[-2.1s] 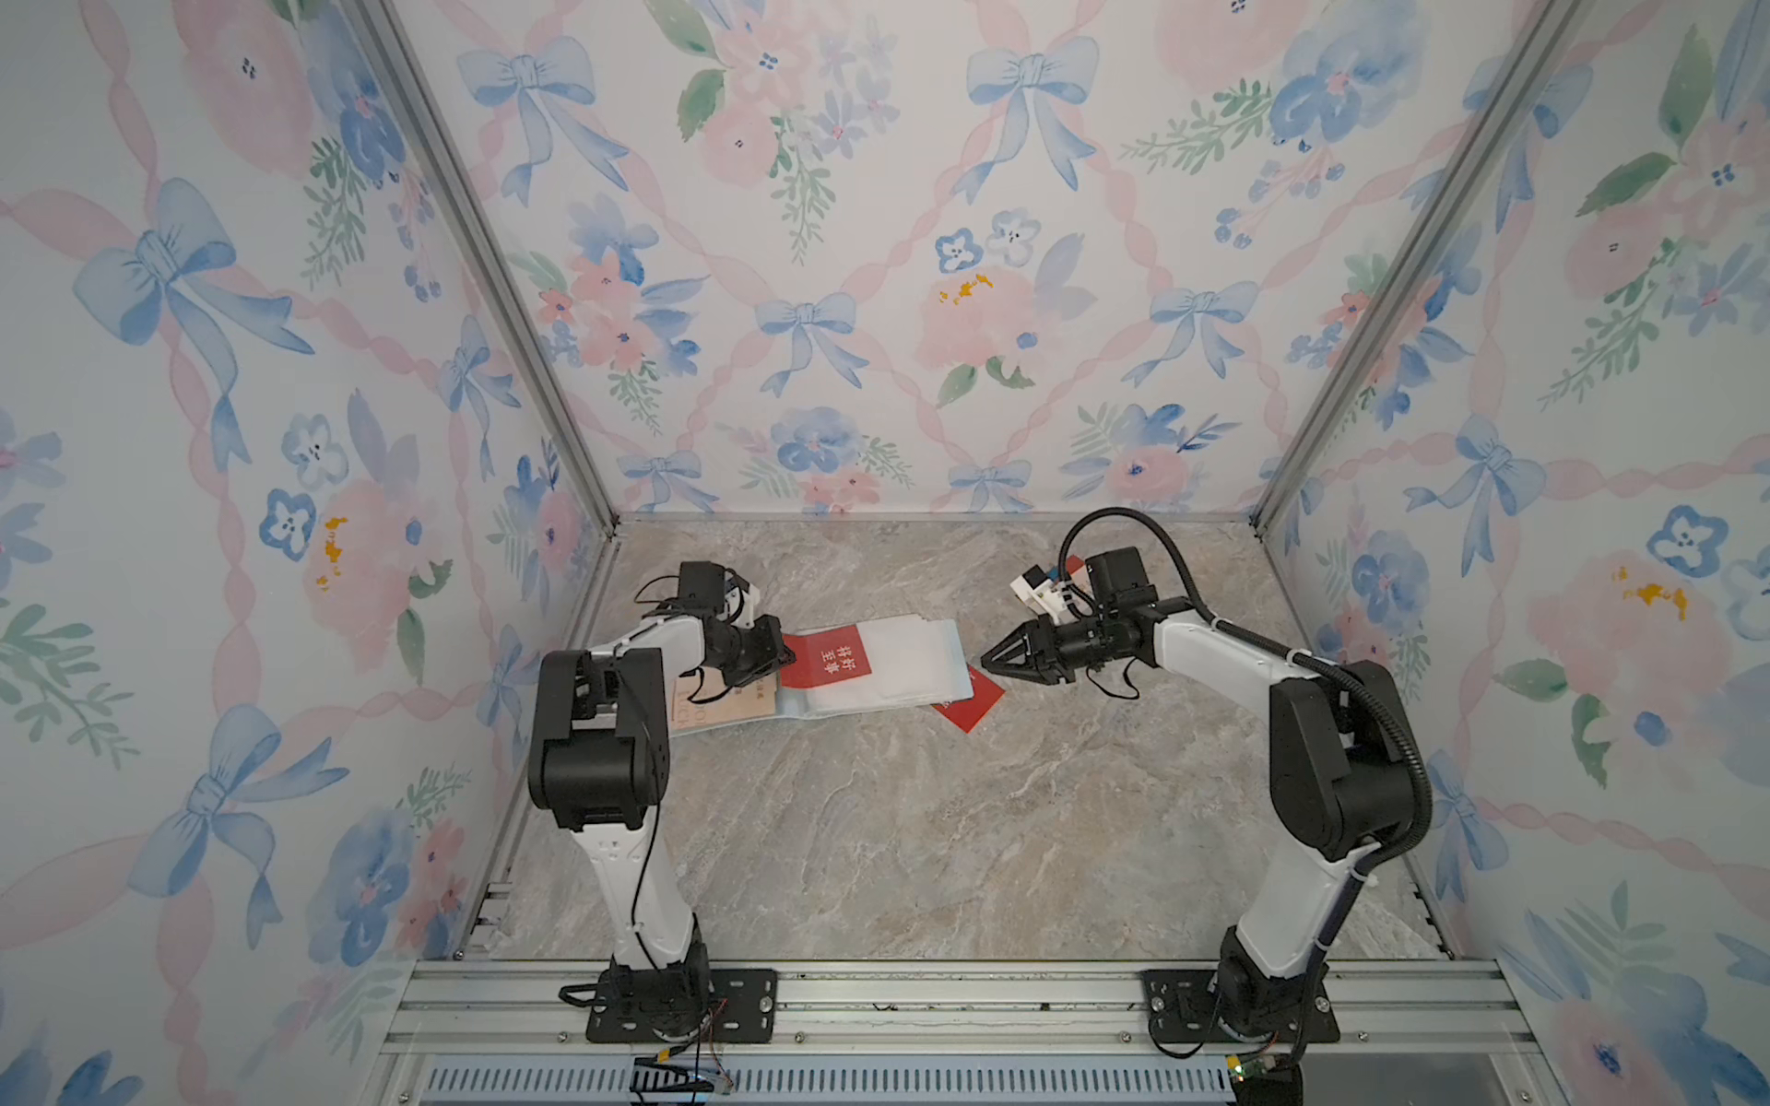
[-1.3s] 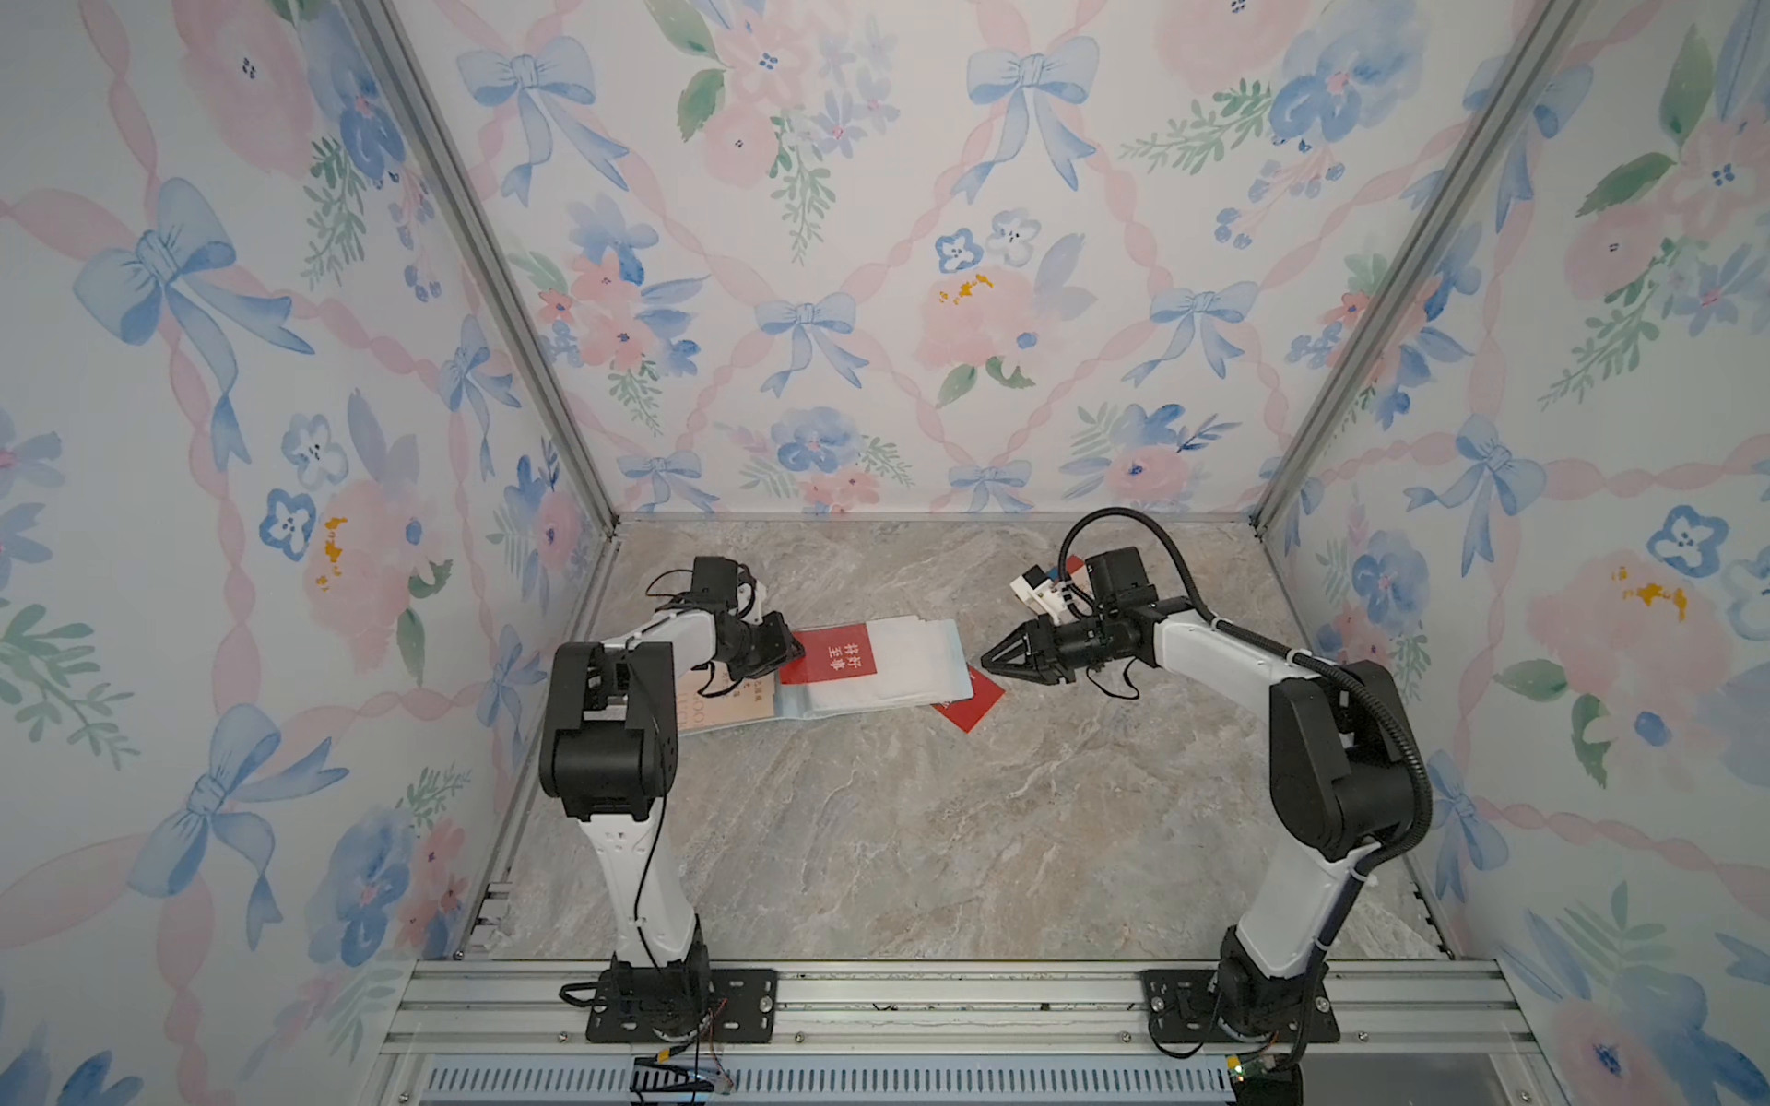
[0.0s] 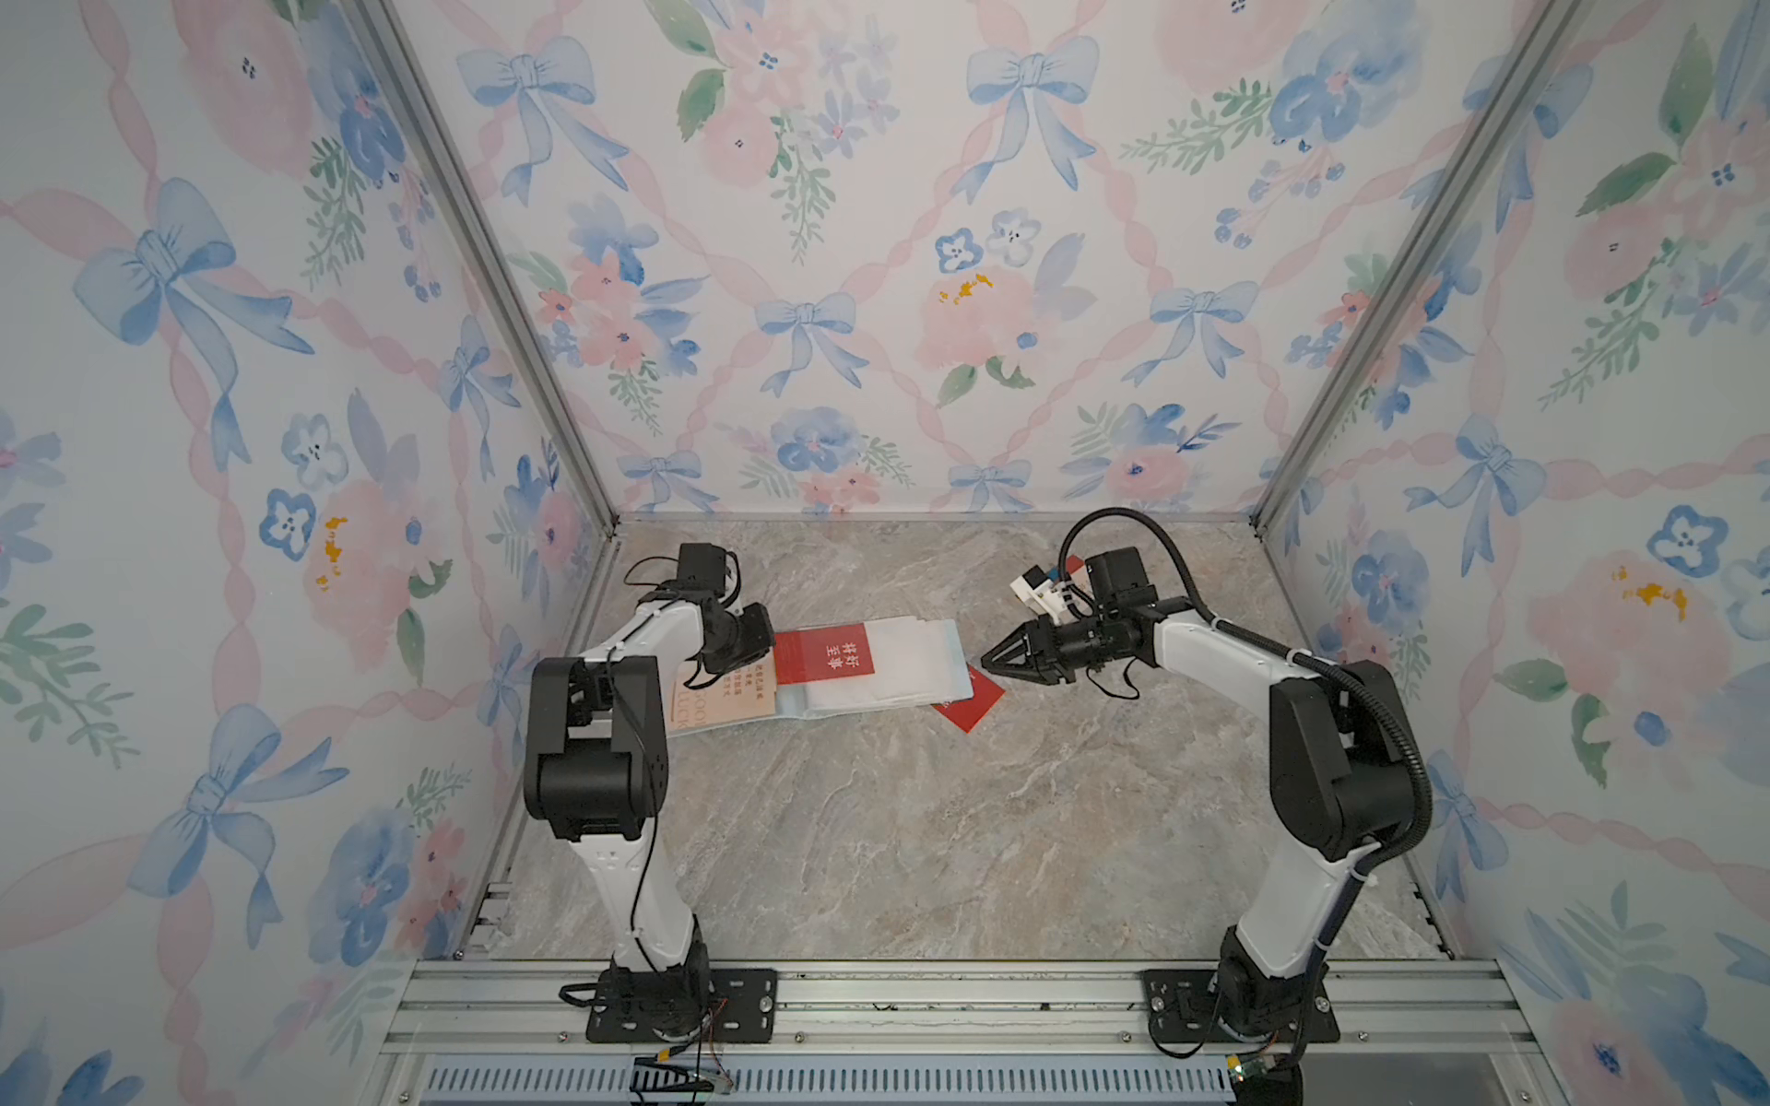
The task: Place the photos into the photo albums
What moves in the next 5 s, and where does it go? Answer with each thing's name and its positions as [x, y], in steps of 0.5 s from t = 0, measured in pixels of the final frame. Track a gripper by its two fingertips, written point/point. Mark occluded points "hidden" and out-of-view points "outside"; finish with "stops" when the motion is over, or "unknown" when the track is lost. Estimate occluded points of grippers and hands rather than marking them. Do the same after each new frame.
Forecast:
robot's left gripper: [767, 648]/[768, 648] [777, 657]/[778, 656] [798, 656]/[799, 656] [820, 646]/[820, 646] [809, 626]/[812, 625] [807, 648]/[811, 647] [814, 669]/[817, 668] stops
robot's right gripper: [984, 662]/[991, 668] [984, 663]/[991, 669] [984, 663]/[992, 669] [985, 665]/[992, 670] [953, 670]/[965, 674] [928, 662]/[940, 667] [917, 665]/[929, 670] [909, 666]/[921, 671] [889, 657]/[903, 661] [895, 649]/[909, 652] [896, 640]/[911, 642]

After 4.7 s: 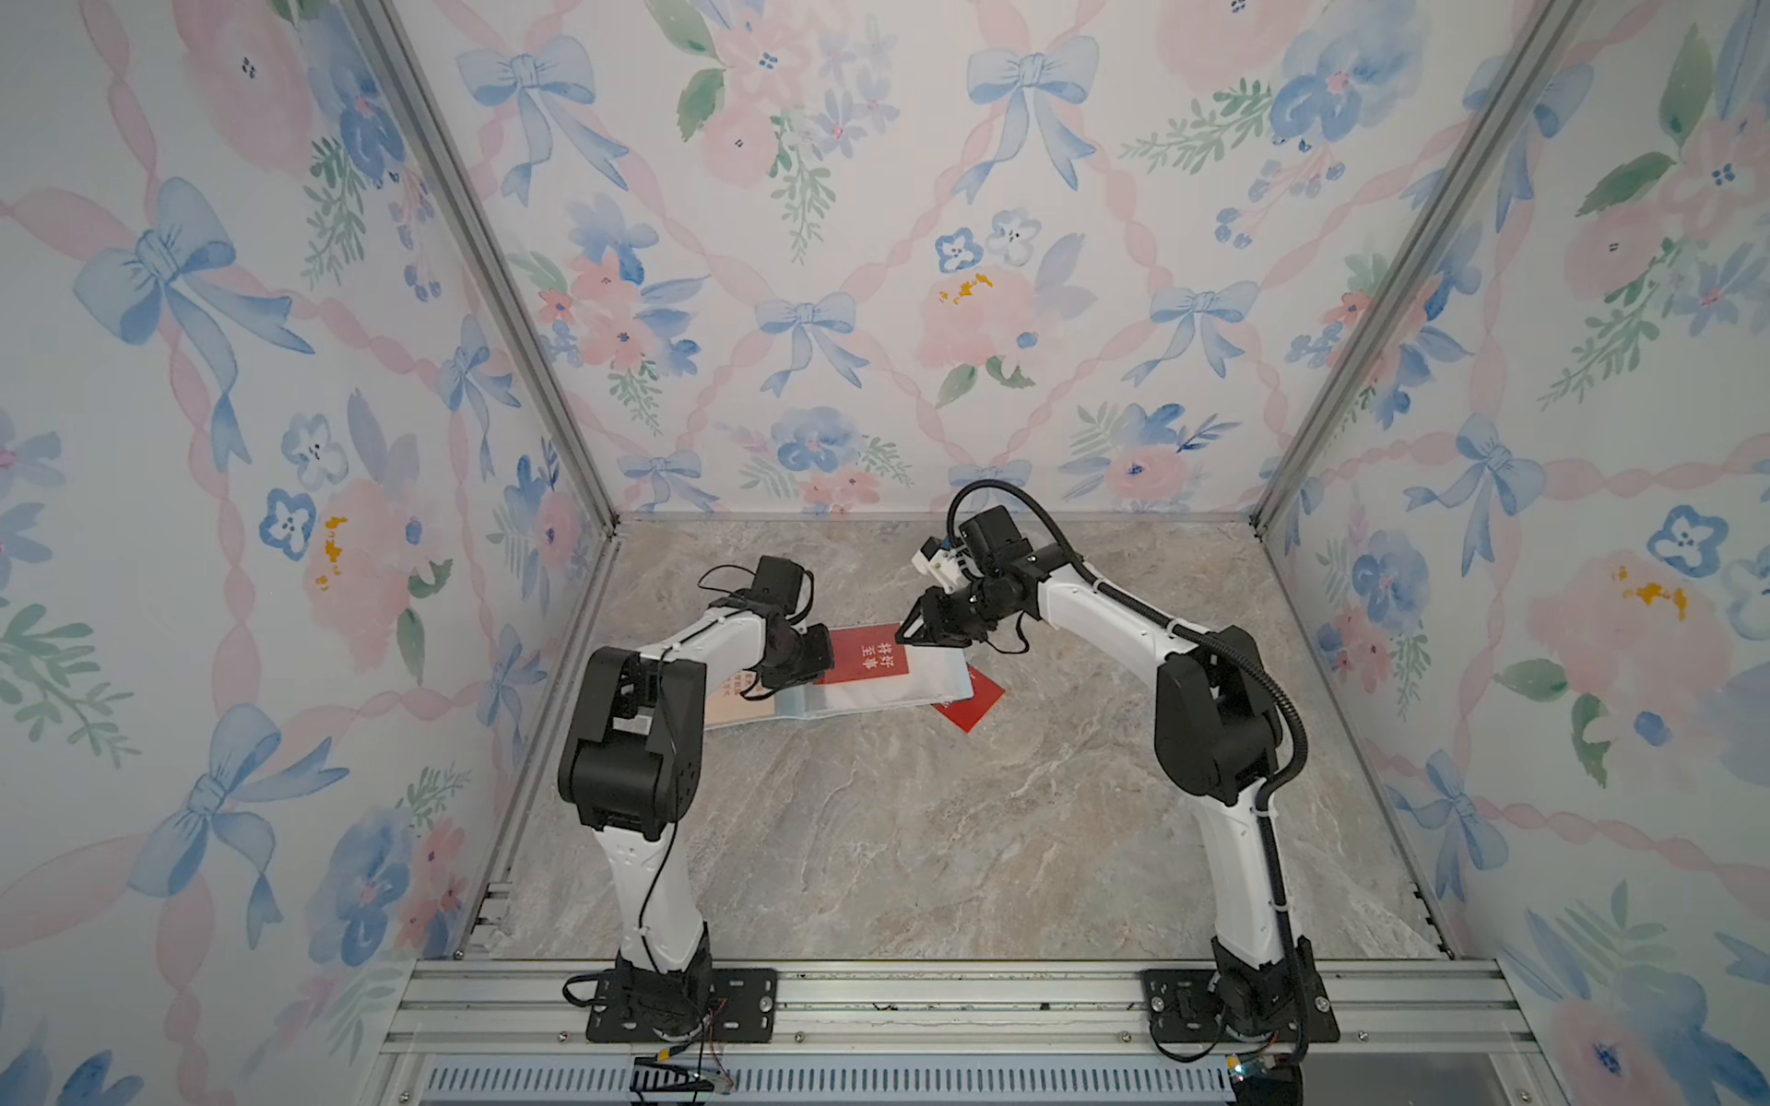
red card with white characters: [857, 655] [857, 655] [857, 653] [852, 652] [850, 651] [843, 651] [838, 651] [834, 648] [816, 628] hidden hidden
robot's left gripper: [822, 671]/[824, 671] [824, 672]/[826, 671] [834, 671]/[836, 670] [836, 669]/[838, 668] [838, 667]/[839, 667] [812, 669]/[812, 669] [797, 673]/[798, 673] [795, 675]/[796, 675] [787, 667]/[788, 667] [743, 671]/[743, 671] [621, 668]/[622, 667]
robot's right gripper: [896, 640]/[910, 642] [903, 651]/[918, 652] [904, 661]/[919, 662] [877, 656]/[890, 659] [916, 645]/[930, 648] [900, 649]/[914, 652] [893, 656]/[907, 658] [868, 661]/[881, 663] [812, 636]/[822, 641] [749, 643]/[766, 649] [723, 652]/[747, 660]

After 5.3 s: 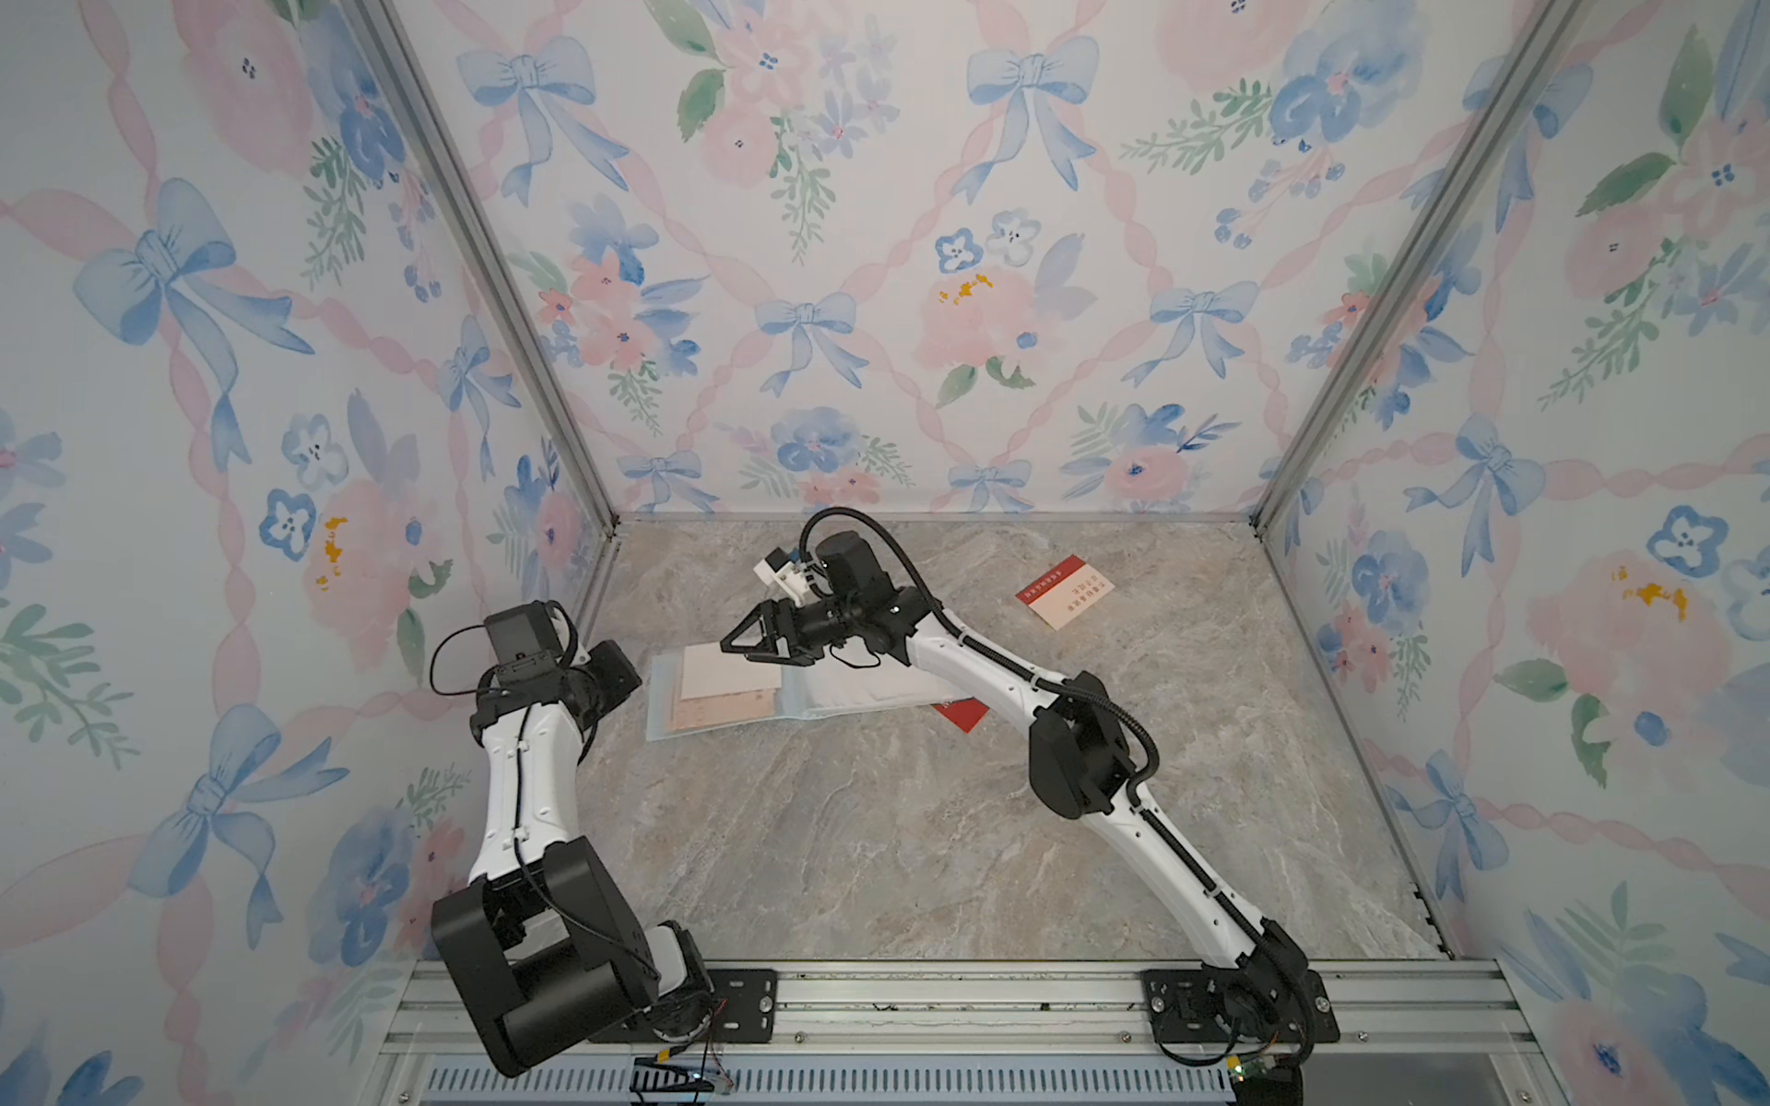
robot's left gripper: [623, 676]/[624, 675] [694, 665]/[695, 665] [793, 646]/[794, 646] [819, 643]/[820, 643] [819, 642]/[820, 642] [821, 645]/[821, 645] [851, 651]/[852, 650] [933, 723]/[934, 723] [885, 688]/[885, 688] [868, 668]/[869, 668] [863, 676]/[864, 676]
robot's right gripper: [720, 648]/[745, 657] [785, 642]/[810, 651] [947, 642]/[979, 652] [991, 687]/[1031, 673] [982, 688]/[1020, 669] [991, 693]/[1030, 674] [1026, 707]/[1068, 691] [979, 694]/[1019, 677] [988, 704]/[1027, 689] [949, 667]/[987, 657] [921, 690]/[957, 679]

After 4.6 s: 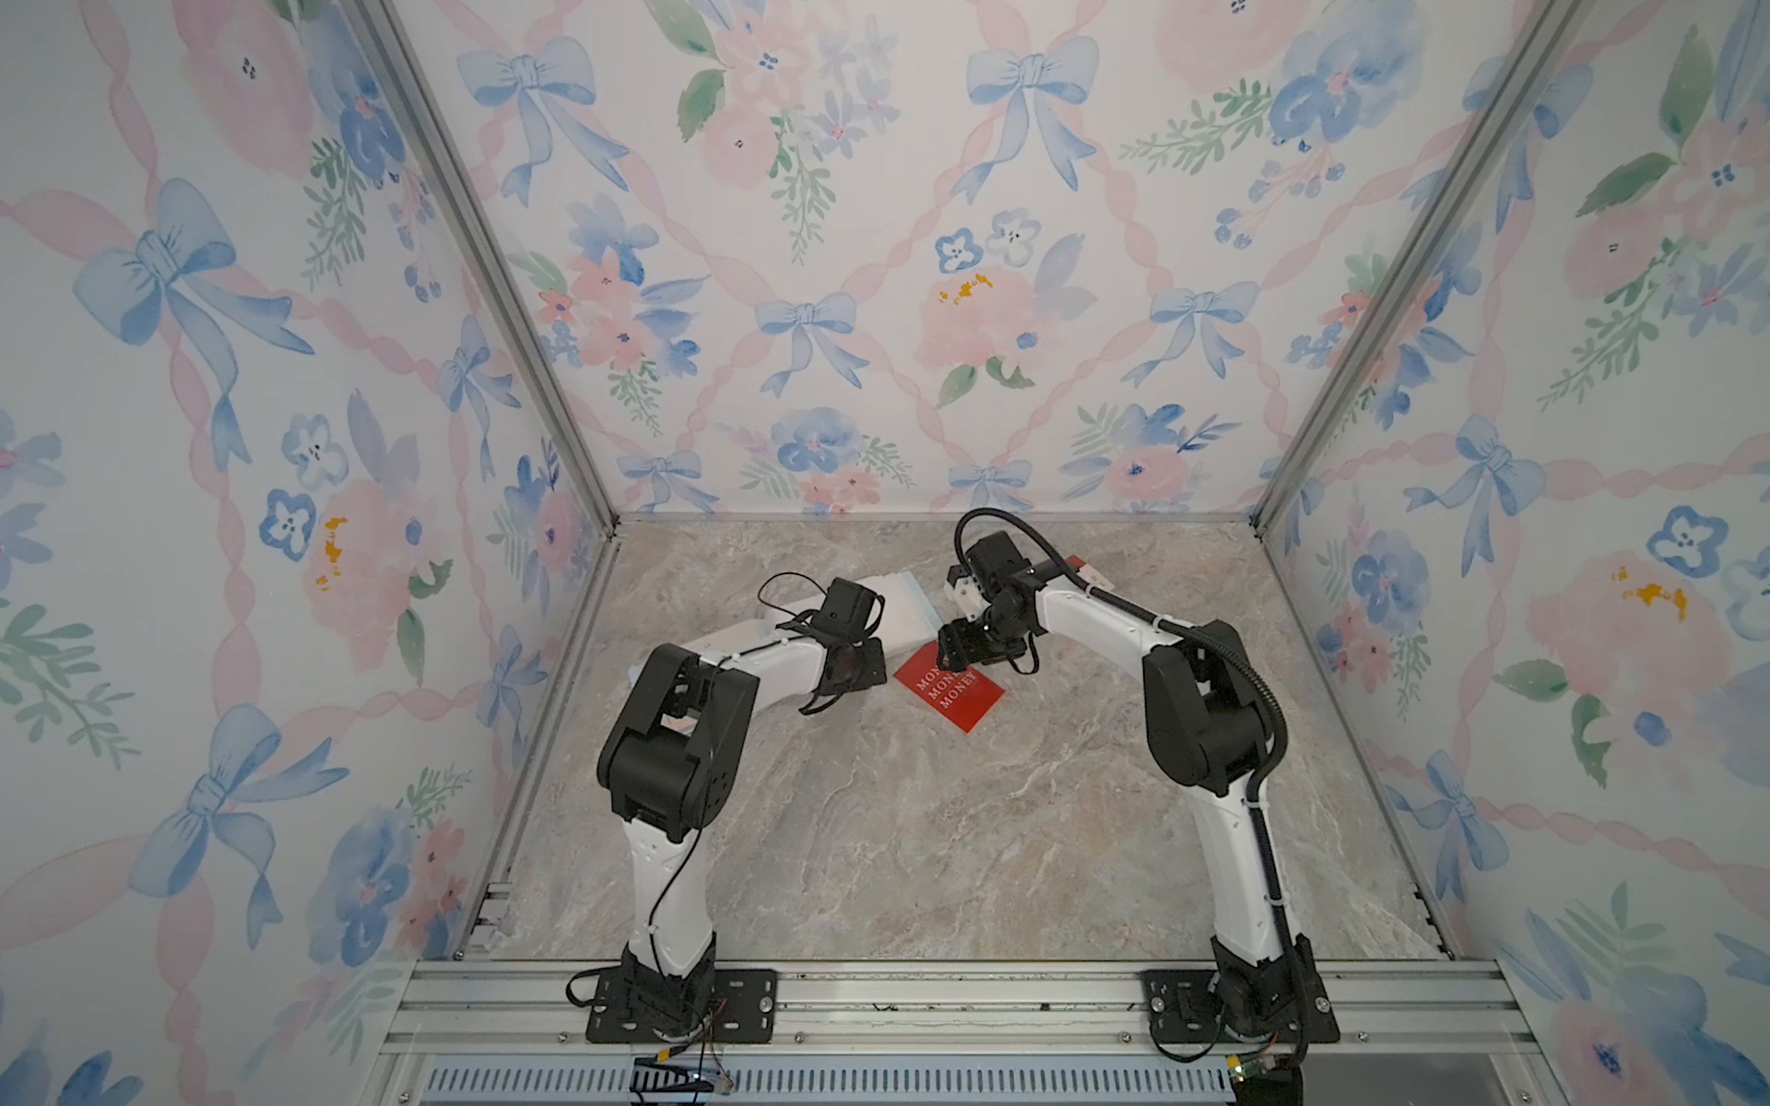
red MONEY card: [949, 686] [917, 710] [888, 733] [889, 734] [895, 742] [903, 757] [904, 763] [904, 761] [909, 752] [928, 736] [952, 704]
robot's left gripper: [865, 671]/[866, 671] [861, 683]/[862, 683] [842, 716]/[843, 716] [876, 811]/[877, 811] [877, 790]/[879, 789] [867, 761]/[870, 760] [870, 750]/[871, 749] [869, 749]/[870, 749] [810, 693]/[818, 690] [752, 567]/[759, 563] [791, 600]/[796, 596]
robot's right gripper: [941, 664]/[978, 656] [912, 711]/[948, 701] [900, 704]/[932, 702] [876, 681]/[906, 676] [870, 699]/[899, 691] [905, 722]/[935, 716] [900, 724]/[923, 731] [919, 730]/[923, 731] [929, 723]/[929, 723] [942, 710]/[943, 710] [975, 678]/[976, 679]

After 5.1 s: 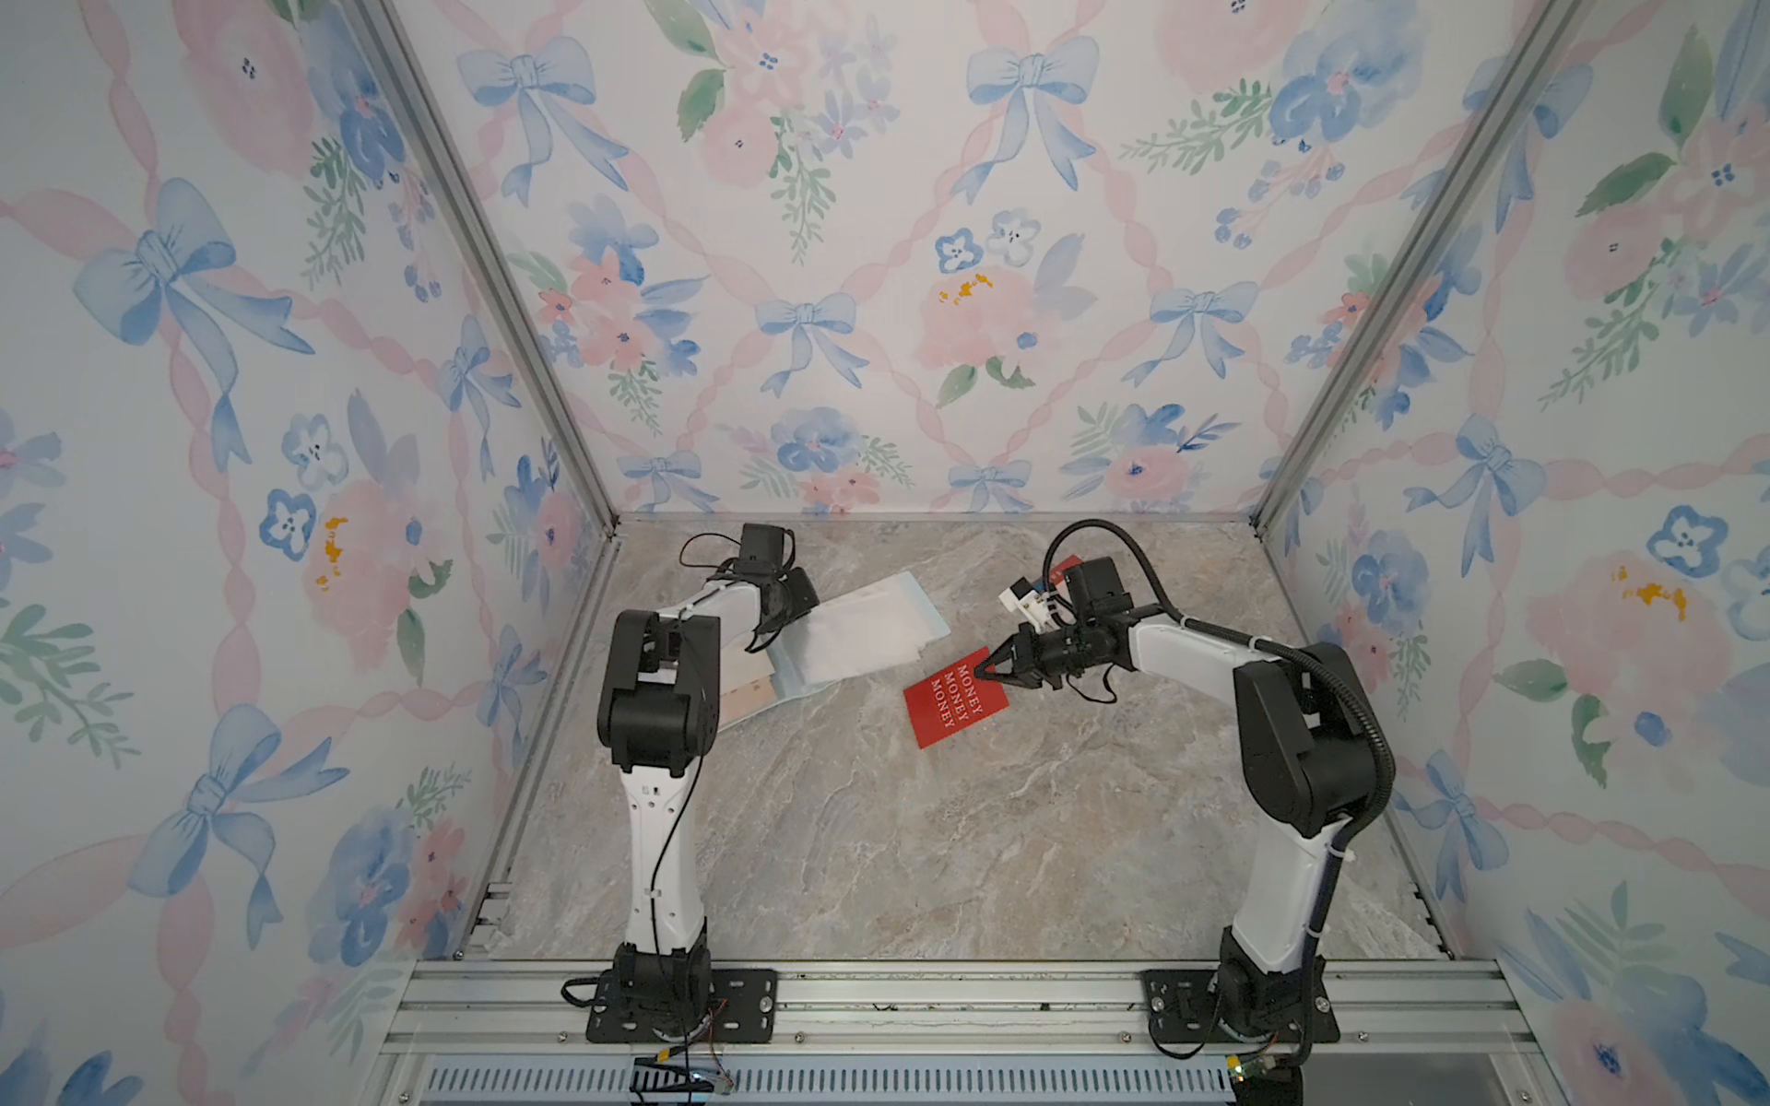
open light blue photo album: [794, 664] [827, 708] [851, 725] stops
red MONEY card: [957, 697] [971, 669] [988, 660] [989, 658] [938, 677] [888, 697] [888, 697] [893, 705] [888, 711] [873, 715] [841, 721]
robot's left gripper: [800, 605]/[806, 602] [863, 627]/[868, 625] [926, 650]/[931, 649] [894, 645]/[900, 642] [783, 638]/[790, 634] [691, 724]/[698, 715] [695, 750]/[702, 741] stops
robot's right gripper: [977, 673]/[977, 673] [995, 648]/[996, 648] [1016, 633]/[1016, 633] [1014, 643]/[1015, 643] [950, 657]/[950, 658] [909, 670]/[909, 670] [906, 671]/[906, 671] [914, 679]/[914, 680] [909, 687]/[909, 688] [898, 688]/[898, 688] [868, 693]/[868, 693]

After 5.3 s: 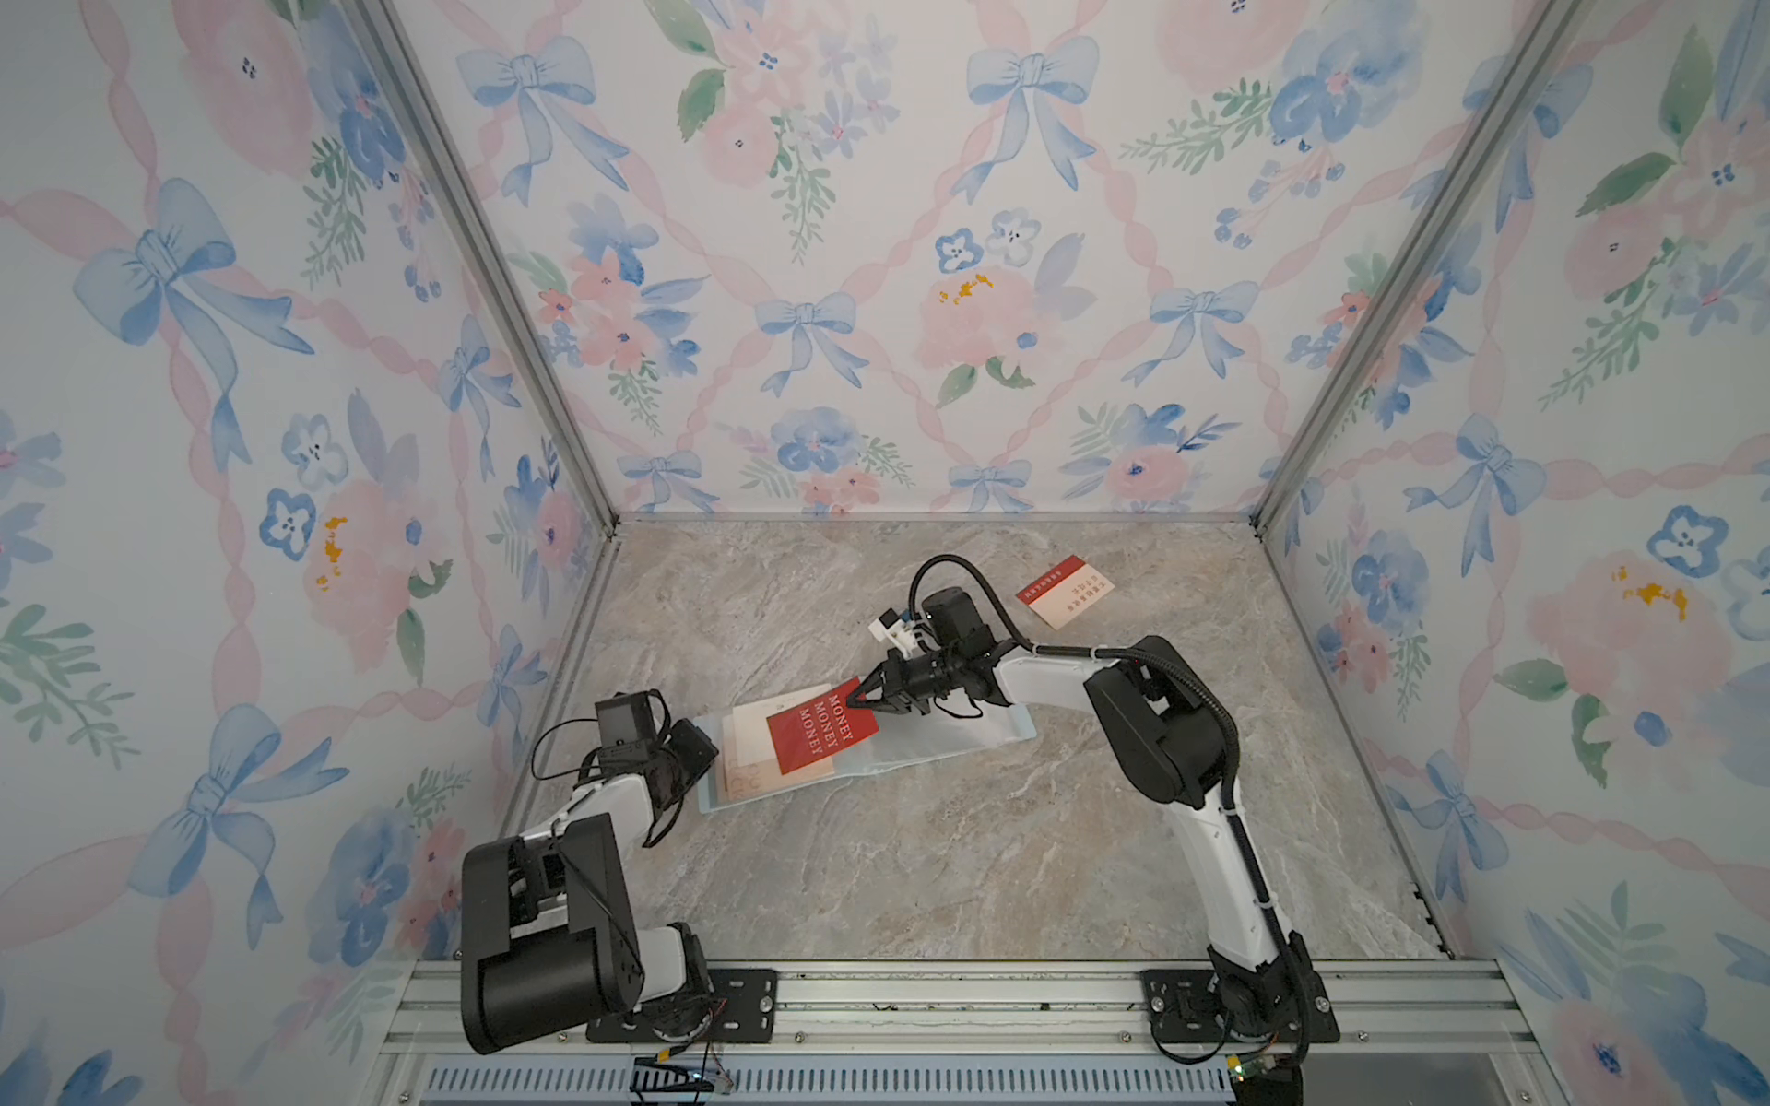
red MONEY card: [821, 724] [824, 722] [832, 722] [804, 742] [788, 749] [784, 752] [774, 755] stops
robot's left gripper: [703, 753]/[708, 746] [701, 754]/[707, 747] [700, 755]/[707, 748] [701, 755]/[707, 749] [701, 755]/[707, 749] [701, 756]/[707, 749] [701, 755]/[707, 749] [698, 745]/[704, 738] [695, 715]/[701, 710] [767, 665]/[774, 660] [848, 634]/[856, 631]
robot's right gripper: [847, 702]/[848, 702] [847, 698]/[857, 701] [856, 696]/[869, 697] [821, 722]/[837, 720] [839, 711]/[858, 707] [828, 720]/[845, 717] [796, 743]/[813, 738] [840, 724]/[857, 720] [876, 695]/[893, 694] [993, 615]/[1011, 619] [1070, 562]/[1088, 569]

